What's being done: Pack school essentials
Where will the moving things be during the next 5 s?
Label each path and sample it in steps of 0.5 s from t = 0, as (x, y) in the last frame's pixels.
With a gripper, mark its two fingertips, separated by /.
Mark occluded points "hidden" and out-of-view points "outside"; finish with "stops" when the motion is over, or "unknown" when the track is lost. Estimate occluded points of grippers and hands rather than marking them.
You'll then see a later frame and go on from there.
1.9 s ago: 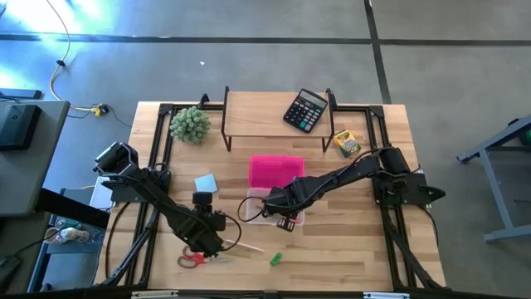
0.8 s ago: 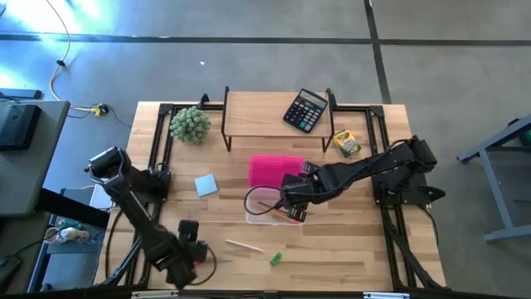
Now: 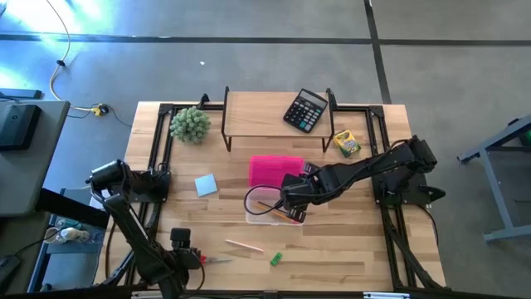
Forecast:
red-handled scissors: (202, 260) (202, 260) (202, 260) (202, 260) (204, 259) (212, 254) (231, 239) (257, 219) (269, 209) (272, 206) (272, 205)
robot's left gripper: (189, 250)/(187, 265) (190, 250)/(188, 264) (191, 256)/(190, 264) (191, 258)/(190, 262) (191, 258)/(191, 262) (196, 256)/(196, 260) (216, 238)/(216, 242) (243, 216)/(242, 220) (260, 207)/(259, 210) (258, 202)/(257, 208) (259, 200)/(257, 209)
robot's right gripper: (292, 198)/(296, 188) (292, 198)/(296, 188) (292, 198)/(296, 188) (293, 199)/(297, 190) (293, 199)/(297, 190) (293, 199)/(297, 190) (295, 198)/(299, 188) (302, 190)/(306, 181) (305, 185)/(309, 175) (307, 185)/(312, 175) (308, 188)/(313, 178)

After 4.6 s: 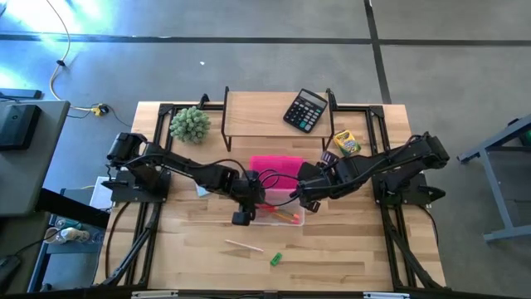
robot's left gripper: (259, 202)/(258, 208) (255, 199)/(254, 208) (243, 198)/(241, 206) (227, 210)/(226, 218) (216, 224)/(215, 232) (208, 233)/(208, 241) (205, 237)/(205, 245) stops
robot's right gripper: (307, 185)/(312, 175) (307, 191)/(311, 181) (300, 203)/(303, 193) (292, 228)/(293, 217) (281, 251)/(280, 238) (278, 268)/(273, 254) (279, 269)/(273, 256) (280, 265)/(275, 255) (279, 260)/(278, 257) stops

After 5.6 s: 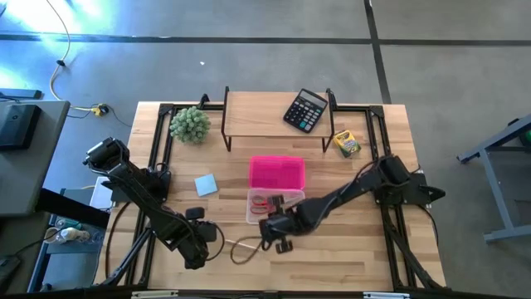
robot's left gripper: (206, 236)/(206, 245) (216, 234)/(215, 243) (221, 227)/(220, 236) (228, 222)/(227, 236) (245, 237)/(242, 251) (249, 242)/(246, 255) (234, 235)/(232, 247) (231, 228)/(229, 240) (233, 217)/(232, 228) (246, 243)/(242, 255) (263, 243)/(258, 255)
robot's right gripper: (269, 225)/(268, 222) (272, 208)/(272, 206) (274, 208)/(274, 199) (276, 199)/(277, 188) (278, 190)/(280, 178) stops

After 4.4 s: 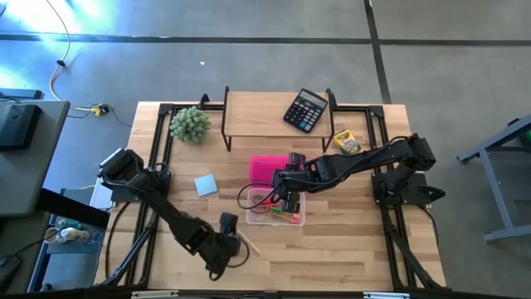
robot's left gripper: (240, 237)/(236, 249) (261, 241)/(257, 253) (264, 250)/(258, 262) (263, 252)/(257, 264) (263, 249)/(260, 256) (260, 250)/(258, 254) (259, 252)/(259, 252) (258, 253)/(258, 253) (258, 251)/(258, 251) (260, 245)/(260, 245) (260, 238)/(260, 238)

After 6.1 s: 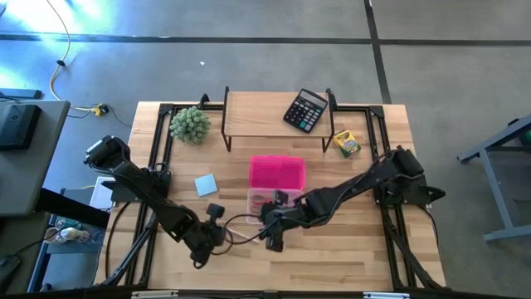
robot's left gripper: (224, 236)/(224, 236) (225, 238)/(225, 239) (229, 230)/(226, 238) (230, 227)/(228, 234) (229, 227)/(228, 234) (229, 232)/(228, 233) (231, 233)/(231, 233) (233, 234)/(232, 235) stops
robot's right gripper: (260, 229)/(262, 217) (255, 239)/(258, 226) (253, 246)/(256, 232) (254, 248)/(256, 234) (257, 244)/(258, 232) (258, 243)/(259, 237) (259, 245)/(260, 243) (260, 251)/(260, 246) (260, 248)/(260, 247) stops

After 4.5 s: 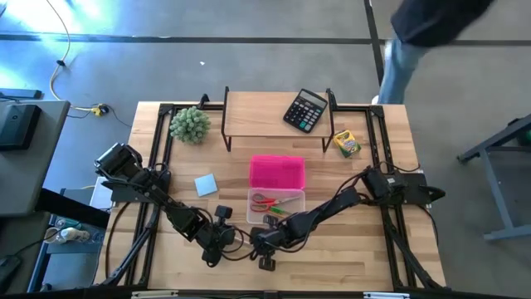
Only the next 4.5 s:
robot's right gripper: (259, 251)/(259, 250) (259, 251)/(259, 250) (259, 252)/(259, 251) (262, 255)/(263, 251) (265, 253)/(266, 248) (266, 256)/(267, 249) (267, 256)/(268, 249) (272, 258)/(273, 251) (270, 261)/(270, 254) (269, 261)/(269, 254)

